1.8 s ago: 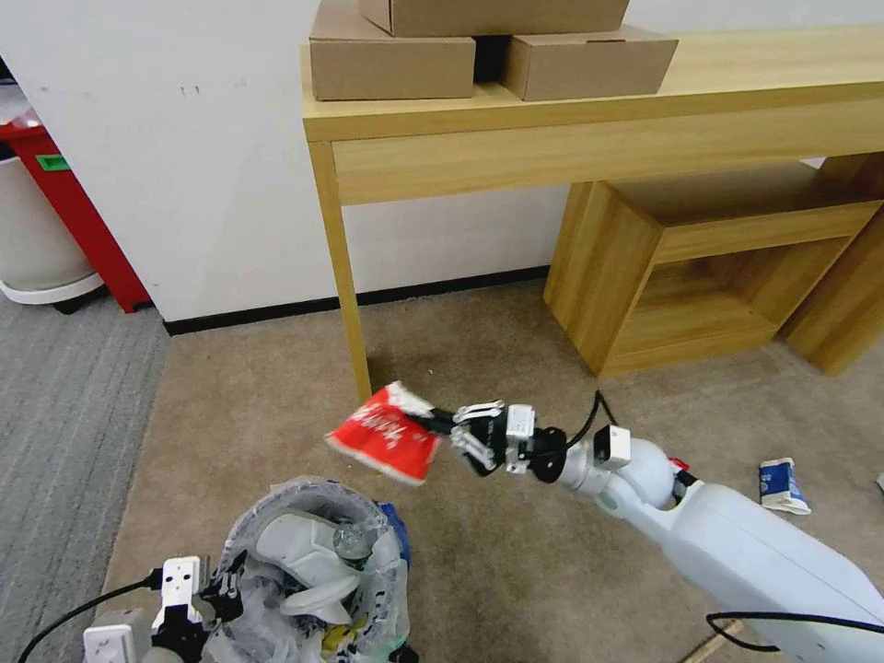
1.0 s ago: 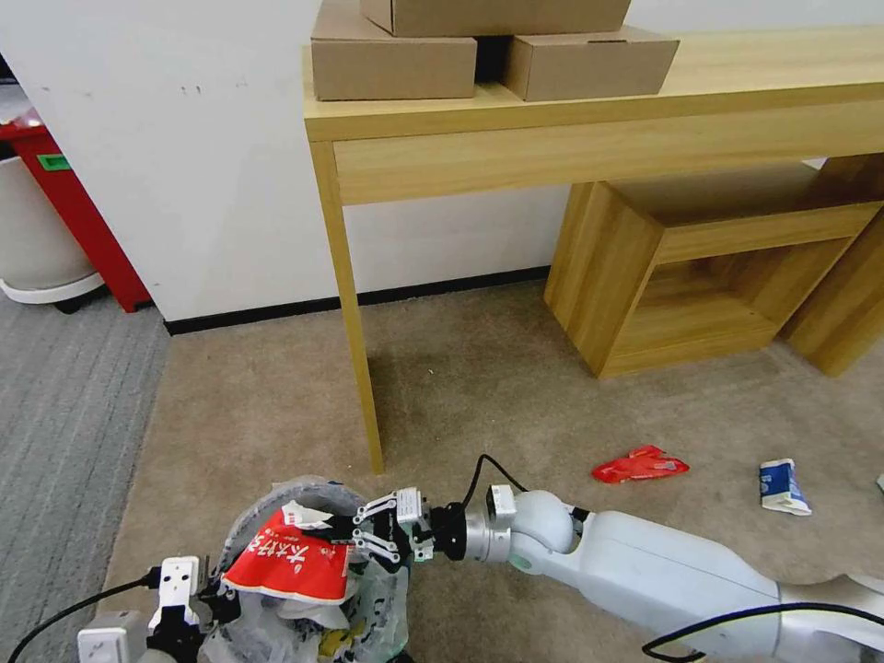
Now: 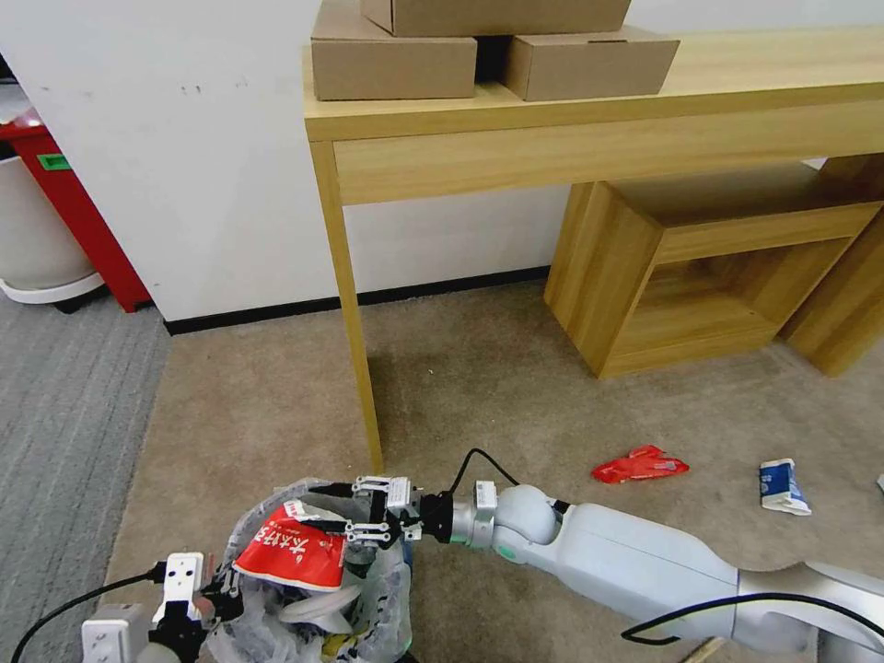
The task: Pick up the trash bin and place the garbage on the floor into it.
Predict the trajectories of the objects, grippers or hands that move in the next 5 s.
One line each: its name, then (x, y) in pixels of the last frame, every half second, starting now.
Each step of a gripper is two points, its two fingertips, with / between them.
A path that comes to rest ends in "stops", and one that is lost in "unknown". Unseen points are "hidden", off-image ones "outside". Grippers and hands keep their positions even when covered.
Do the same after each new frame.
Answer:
trash bin with plastic liner: (312, 584) (311, 584) (310, 583) (310, 583) (311, 581) (307, 582) (305, 582) (305, 582) (308, 578) (310, 572) (314, 566)
crushed red paper cup: (294, 548) (294, 548) (293, 547) (293, 546) (293, 544) (295, 543) (310, 552) (319, 558) (321, 553) (323, 544) (326, 536)
robot's left gripper: (249, 553)/(249, 553) (246, 555)/(247, 555) (246, 558)/(246, 558) (245, 553)/(245, 553) (246, 546)/(246, 546) (247, 544)/(248, 544) (246, 547)/(247, 547) (244, 548)/(244, 548) (246, 543)/(247, 543) (248, 534)/(249, 534) (256, 523)/(256, 523)
robot's right gripper: (310, 495)/(304, 525) (342, 446)/(325, 509) (312, 464)/(300, 535) (296, 517)/(294, 548) (311, 529)/(311, 530) (325, 541)/(325, 541) (320, 511)/(320, 511) (339, 439)/(339, 439) (465, 354)/(465, 354) (555, 360)/(533, 372) (629, 384)/(575, 403)

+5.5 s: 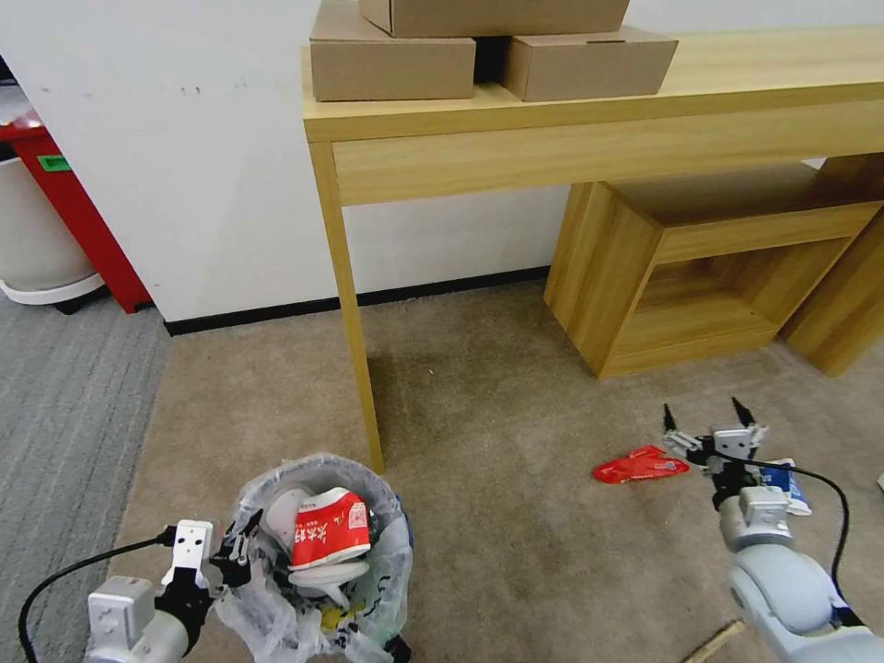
trash bin with plastic liner: (319, 561) (320, 550) (315, 557) (309, 560) (307, 559) (303, 554) (302, 553) (304, 555) (309, 559) (312, 564) (316, 569)
wooden stick: (699, 656) (699, 656) (699, 656) (699, 656) (699, 656) (699, 656) (680, 642) (642, 615) (623, 601) (620, 599) (599, 586)
robot's left gripper: (259, 515)/(259, 515) (256, 507)/(256, 507) (251, 520)/(252, 520) (242, 533)/(242, 533) (241, 523)/(241, 523) (238, 518)/(238, 518) (236, 517)/(237, 517) (238, 520)/(238, 520) (244, 526)/(244, 526) (246, 529)/(246, 529) (251, 534)/(251, 534)
robot's right gripper: (732, 401)/(664, 406) (771, 427)/(695, 426) (767, 446)/(690, 443) (762, 463)/(684, 459) (751, 458)/(674, 455) (753, 466)/(675, 467) (753, 470)/(674, 472) (749, 471)/(672, 474) (742, 476)/(666, 476) (741, 486)/(665, 485) (739, 489)/(664, 487)

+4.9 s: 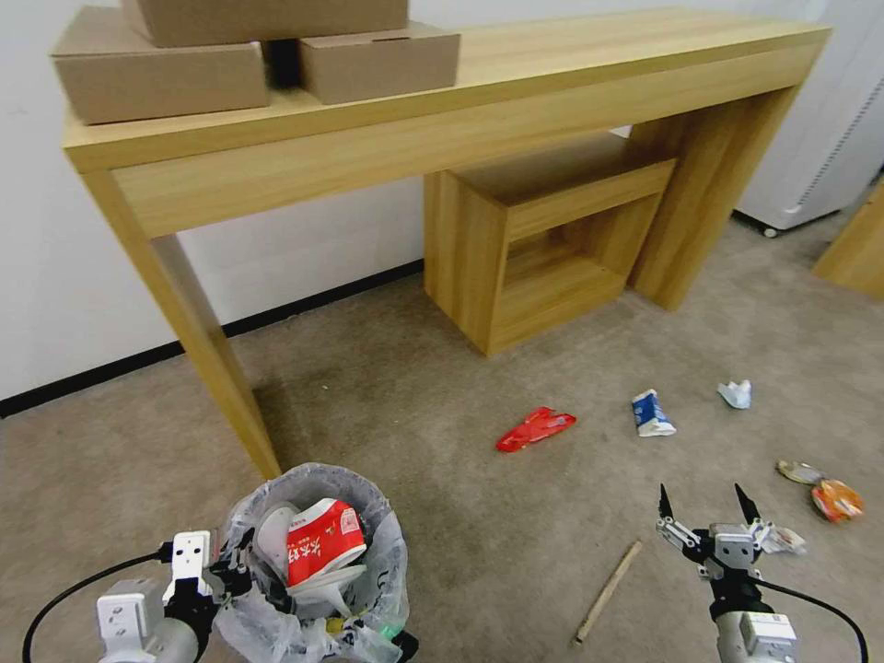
trash bin with plastic liner: (315, 568) (322, 573) (320, 570) (314, 567) (309, 566) (308, 572) (307, 578) (311, 584) (321, 591) (329, 599) (338, 607)
crushed red paper cup: (326, 543) (331, 548) (330, 546) (323, 543) (318, 541) (317, 547) (317, 553) (320, 560) (329, 568) (336, 577) (343, 585)
wooden stick: (609, 591) (561, 564) (561, 564) (561, 564) (560, 563) (557, 562) (554, 560) (546, 557) (532, 552) stops
robot's left gripper: (251, 533)/(251, 533) (254, 539)/(254, 539) (256, 538)/(256, 538) (252, 536)/(252, 536) (241, 532)/(241, 532) (238, 533)/(238, 533) (240, 543)/(241, 543) (247, 548)/(248, 548) (258, 556)/(258, 556) (271, 571)/(272, 571) (278, 573)/(279, 573)
robot's right gripper: (739, 489)/(664, 488) (737, 487)/(662, 486) (717, 484)/(645, 482) (678, 490)/(613, 479) (641, 482)/(583, 470) (617, 477)/(561, 469) (623, 484)/(566, 471) (625, 479)/(567, 465) (623, 486)/(568, 470) (626, 509)/(574, 494) (624, 518)/(575, 501)

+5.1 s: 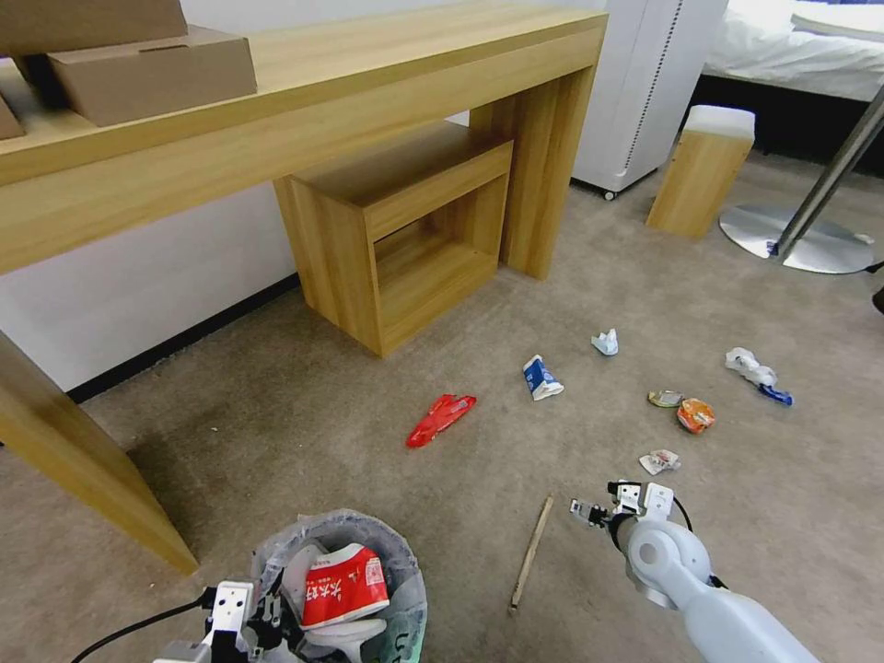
trash bin with plastic liner: (340, 609) (336, 604) (332, 598) (327, 576) (325, 553) (333, 554) (336, 565) (337, 569) (338, 572) (339, 576) (340, 580)
crushed red paper cup: (344, 587) (342, 580) (340, 574) (337, 548) (338, 524) (348, 527) (351, 541) (352, 545) (353, 548) (353, 553) (354, 559)
robot's left gripper: (279, 575)/(280, 575) (284, 582)/(285, 583) (275, 566)/(275, 566) (267, 542)/(267, 542) (263, 521)/(263, 521) (267, 509)/(268, 509) (275, 522)/(275, 522) (276, 527)/(277, 527) (280, 533)/(281, 533) (279, 537)/(279, 537) (279, 541)/(279, 541)
robot's right gripper: (622, 519)/(574, 501) (606, 507)/(559, 490) (595, 521)/(548, 503) (599, 531)/(552, 512) (595, 530)/(547, 512) (589, 527)/(542, 510) (571, 531)/(526, 512) (585, 539)/(539, 521) (581, 544)/(535, 528) (565, 536)/(519, 522) (558, 532)/(513, 518)

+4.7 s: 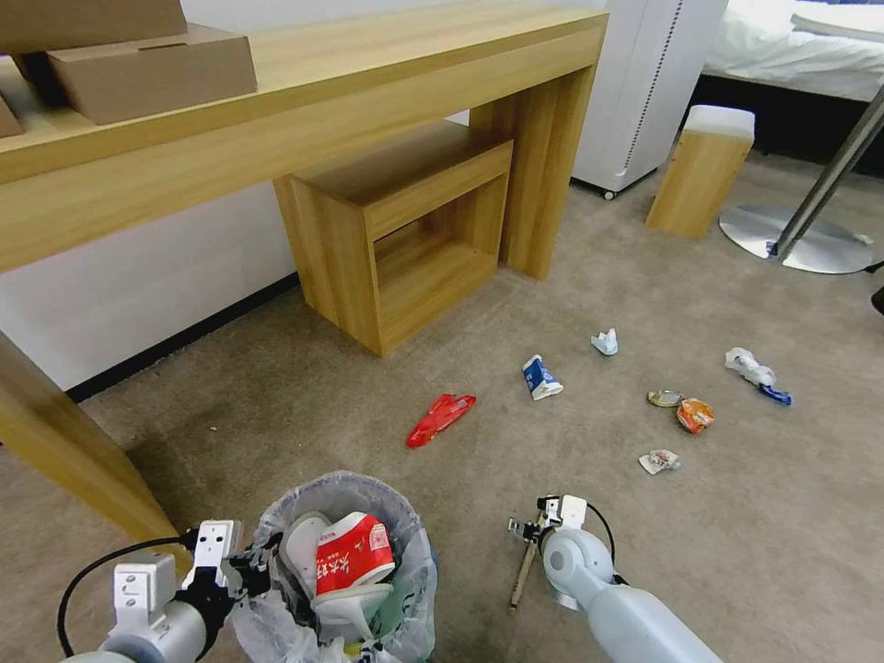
trash bin with plastic liner: (340, 577) (341, 581) (344, 588) (348, 595) (348, 598) (352, 605) stops
crushed red paper cup: (354, 555) (354, 561) (356, 568) (360, 577) (362, 579) (363, 587) stops
robot's left gripper: (278, 537)/(279, 537) (280, 544)/(280, 544) (282, 550)/(282, 550) (287, 558)/(287, 558) (289, 561)/(290, 561) (293, 567)/(293, 567) (293, 570)/(293, 570) stops
robot's right gripper: (561, 535)/(515, 520) (556, 531)/(510, 517) (553, 531)/(508, 517) (568, 527)/(522, 514) (569, 526)/(523, 515) (570, 524)/(524, 515) (562, 520)/(533, 513) (544, 504)/(540, 503) (552, 496)/(552, 496) (560, 508)/(547, 505) (563, 522)/(524, 513)

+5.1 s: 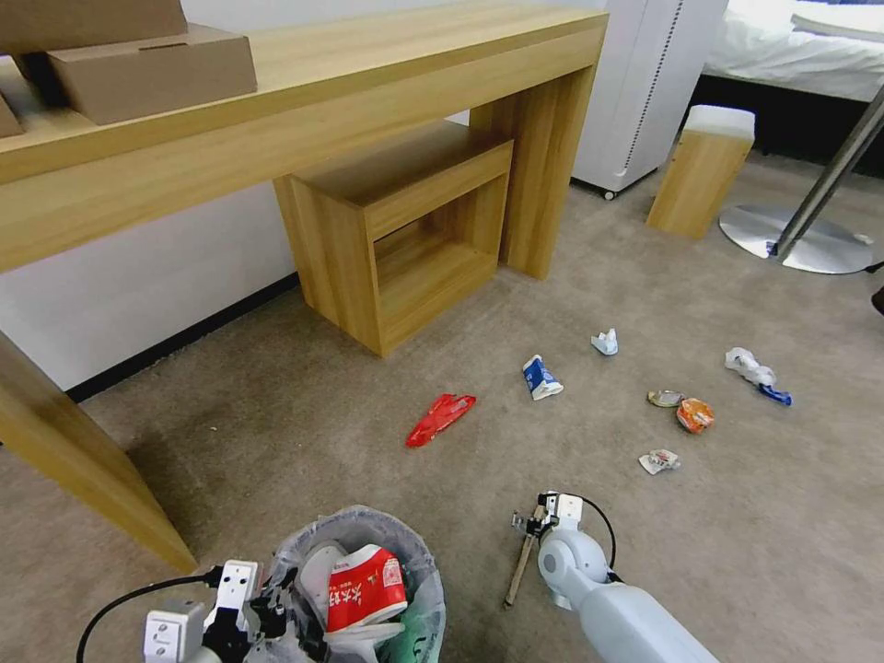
trash bin with plastic liner: (354, 608) (353, 594) (354, 584) (358, 587) (362, 594) (365, 601) (365, 602) (366, 602) (359, 587) (352, 578) (345, 569)
crushed red paper cup: (366, 588) (366, 574) (368, 563) (372, 567) (375, 575) (376, 583) (377, 584) (378, 584) (374, 567) (367, 554) (360, 541)
wooden stick: (528, 548) (528, 548) (528, 548) (528, 548) (527, 548) (525, 547) (535, 540) (544, 533) (502, 447) (447, 398) (390, 357)
robot's left gripper: (292, 574)/(293, 574) (296, 566)/(296, 566) (291, 548)/(291, 548) (295, 551)/(296, 551) (299, 558)/(299, 558) (301, 566)/(301, 566) (301, 570)/(302, 570) (302, 572)/(303, 572) (301, 548)/(301, 548) (290, 535)/(291, 535) (289, 527)/(290, 527)
robot's right gripper: (565, 524)/(522, 513) (560, 531)/(514, 519) (551, 537)/(505, 526) (549, 536)/(504, 525) (550, 533)/(510, 524) (539, 523)/(524, 520) (536, 515)/(536, 515) (547, 505)/(547, 505) (517, 436)/(516, 436) (462, 369)/(461, 369) (399, 322)/(399, 323)

